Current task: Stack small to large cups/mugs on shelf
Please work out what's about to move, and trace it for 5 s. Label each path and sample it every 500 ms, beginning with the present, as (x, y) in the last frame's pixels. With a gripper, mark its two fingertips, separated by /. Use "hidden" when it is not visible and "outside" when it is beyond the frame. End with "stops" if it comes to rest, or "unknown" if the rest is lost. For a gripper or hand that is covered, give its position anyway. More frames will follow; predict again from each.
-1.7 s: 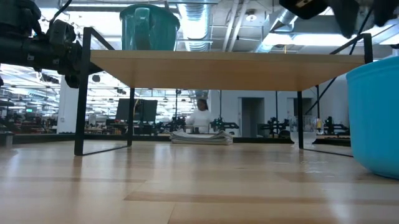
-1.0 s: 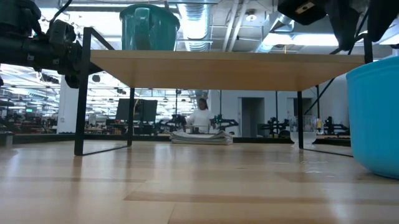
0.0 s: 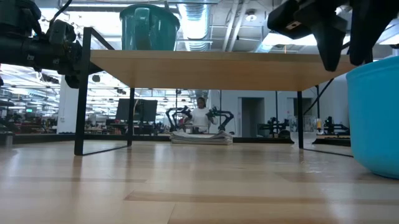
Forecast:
blue plastic cup: (397, 117) (397, 117) (397, 117) (398, 118) (395, 109) (383, 68) (361, 23) (310, 20) (266, 22) (232, 31) (226, 32)
robot's right gripper: (316, 49)/(296, 58) (329, 62)/(306, 70) (323, 63)/(306, 69) (325, 70)/(311, 76) (320, 74)/(318, 75) (308, 43)/(307, 43) outside outside (242, 21)/(242, 21) (212, 31)/(212, 31) (210, 30)/(210, 30)

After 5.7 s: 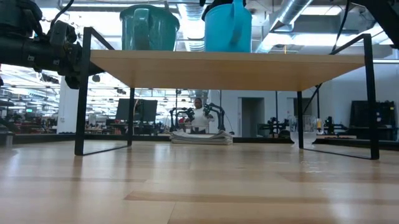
robot's right gripper: (207, 35)/(206, 35) (203, 36)/(203, 37) (204, 36)/(202, 38) (204, 36)/(202, 39) (205, 38)/(203, 40) (205, 35)/(202, 39) (208, 23)/(203, 30) outside/(226, 6) (257, 16)/(258, 21) (284, 58)/(286, 60) (287, 87)/(287, 87)

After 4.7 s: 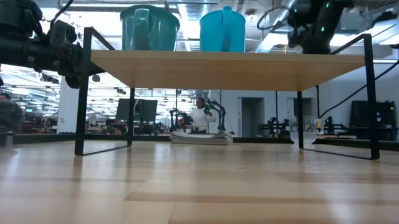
clear plastic cup: (303, 131) (303, 131) (303, 131) (303, 131) (303, 131) (303, 131) (313, 128) (334, 131) (332, 131) stops
robot's right gripper: (293, 76)/(294, 78) (281, 88)/(280, 88) (282, 102)/(276, 101) (286, 108)/(280, 107) (284, 107)/(278, 106) (284, 107)/(277, 106) (285, 122)/(278, 121) (280, 121)/(278, 121) (286, 119)/(285, 119) (278, 105)/(277, 105) (291, 79)/(291, 79)

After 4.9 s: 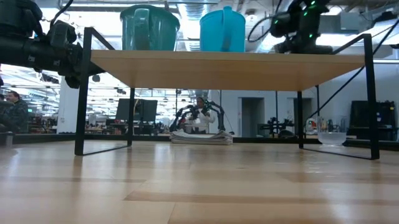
robot's right gripper: (289, 84)/(288, 84) (308, 67)/(306, 68) (304, 69)/(303, 71) (321, 88)/(328, 87) (321, 88)/(332, 87) (332, 107)/(343, 105) (326, 111)/(338, 110) (324, 112)/(336, 110) (324, 117)/(336, 115) (328, 118)/(335, 117) (325, 123)/(326, 123)

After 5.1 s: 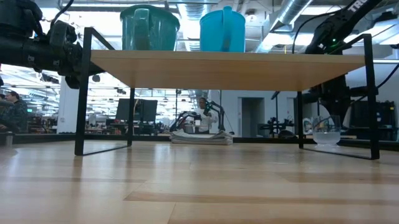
clear plastic cup: (325, 131) (330, 122) hidden hidden (287, 33) (282, 25) (284, 26) (280, 32) (279, 33) (284, 30) (292, 32)
robot's right gripper: (325, 123)/(326, 123) (327, 111)/(327, 111) (323, 68)/(323, 68) (299, 41)/(299, 41) (273, 38)/(274, 38) (265, 26)/(265, 26) (263, 29)/(263, 29) (258, 40)/(258, 40) (258, 39)/(258, 39) (261, 35)/(261, 36) (268, 38)/(268, 38)

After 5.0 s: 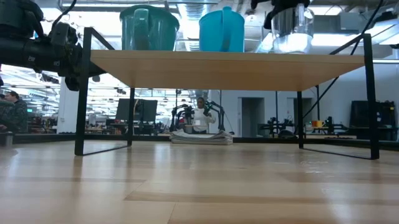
clear plastic cup: (292, 32) (292, 35) (292, 39) (292, 39) (291, 39) (290, 40) (289, 41) (289, 42) (288, 43) (288, 41) (289, 39)
robot's right gripper: (268, 38)/(268, 38) (266, 40)/(266, 40) (267, 46)/(267, 46) (268, 46)/(267, 48) (267, 46)/(266, 48) (267, 46)/(265, 48) (268, 44)/(265, 49) (268, 44)/(264, 49) (269, 43)/(264, 50) (270, 41)/(264, 49) (270, 38)/(262, 47)

